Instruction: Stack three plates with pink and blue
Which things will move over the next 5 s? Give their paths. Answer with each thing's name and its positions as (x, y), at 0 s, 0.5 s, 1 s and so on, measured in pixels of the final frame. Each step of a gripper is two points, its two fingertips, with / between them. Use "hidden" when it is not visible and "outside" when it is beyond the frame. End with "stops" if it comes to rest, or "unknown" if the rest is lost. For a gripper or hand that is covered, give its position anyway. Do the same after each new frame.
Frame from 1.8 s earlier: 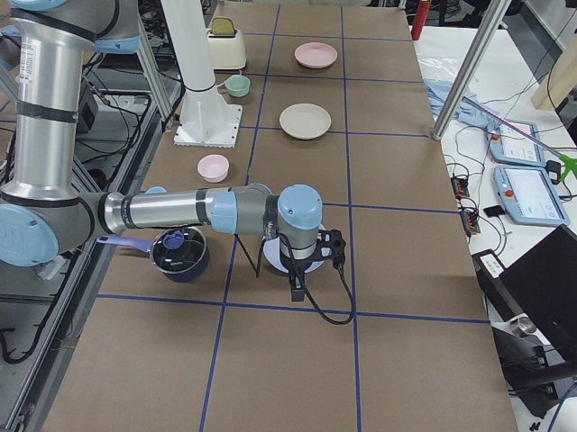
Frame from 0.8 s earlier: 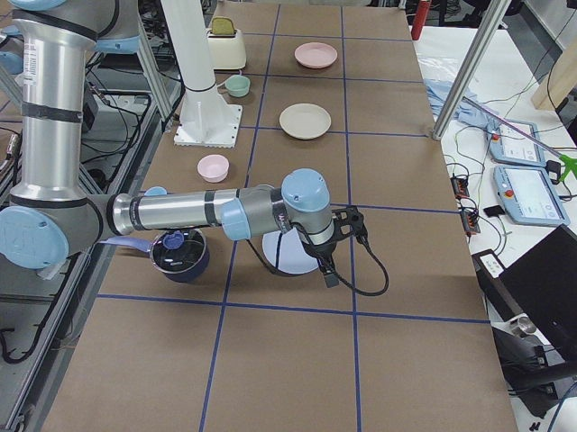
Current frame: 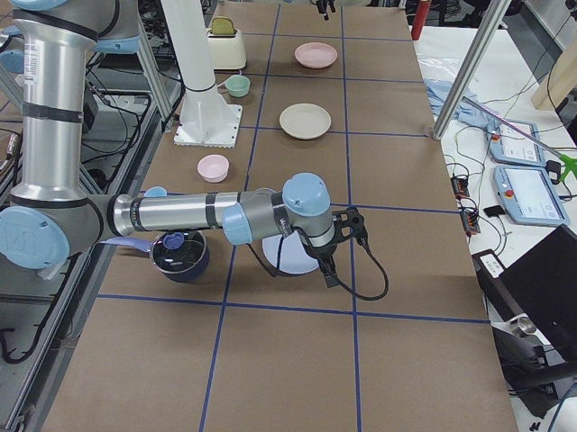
pink plate: (316, 55) (316, 55) (316, 55) (317, 56) (319, 59) (321, 62) (319, 72) (313, 94) (307, 115) stops
robot's left gripper: (334, 21)/(328, 28) (327, 40)/(324, 47) (323, 47)/(321, 53) (324, 52)/(324, 52) (322, 52)/(322, 52) (327, 52)/(327, 52) (323, 74)/(323, 74) (314, 98)/(314, 99) (312, 102)/(312, 103) (317, 85)/(314, 91) (327, 42)/(318, 49)
robot's right gripper: (322, 252)/(332, 282) (322, 252)/(331, 282) (322, 253)/(331, 283) (322, 252)/(331, 282) (321, 252)/(331, 282) (321, 252)/(331, 282) (320, 253)/(329, 283) (320, 253)/(329, 283) (320, 253)/(329, 283) (320, 250)/(329, 280) (312, 236)/(315, 263)

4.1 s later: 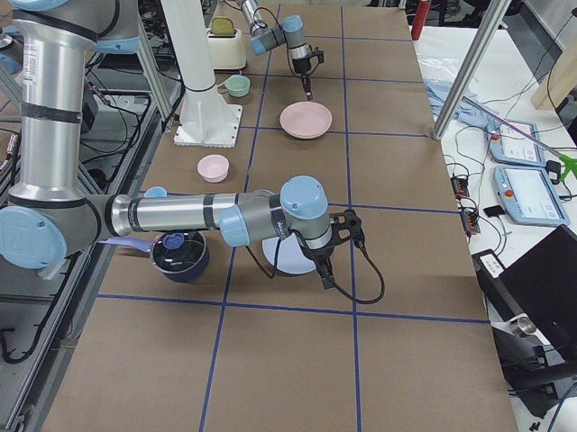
blue plate: (297, 244) (297, 244) (297, 244) (297, 244) (297, 244) (297, 244) (297, 242) (300, 229) (313, 188) (325, 147) (316, 126)
robot's left gripper: (311, 102)/(311, 103) (319, 78)/(315, 84) (328, 36)/(319, 44) (332, 20)/(321, 29) stops
robot's right gripper: (320, 252)/(329, 283) (320, 247)/(329, 276) (309, 237)/(311, 263) (299, 249)/(301, 274) (298, 258)/(300, 279) (296, 263)/(297, 281) (296, 272)/(296, 277) (302, 262)/(302, 263) (310, 225)/(310, 226) (325, 173)/(325, 174) (317, 137)/(317, 138)

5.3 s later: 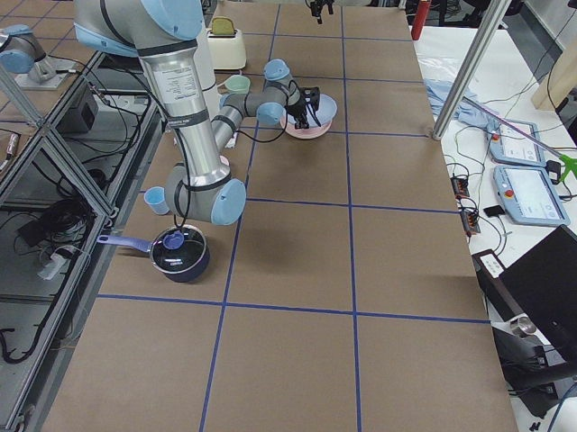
robot's left gripper: (332, 20)/(322, 29) (332, 20)/(322, 29) (332, 21)/(322, 29) (333, 21)/(323, 30) (332, 9)/(324, 17) outside outside outside stops
robot's right gripper: (307, 128)/(307, 129) (306, 129)/(306, 130) (308, 124)/(307, 133) (329, 124)/(328, 141) (343, 174)/(351, 193) (322, 240)/(330, 266) (293, 273)/(297, 303) (286, 277)/(290, 308) stops

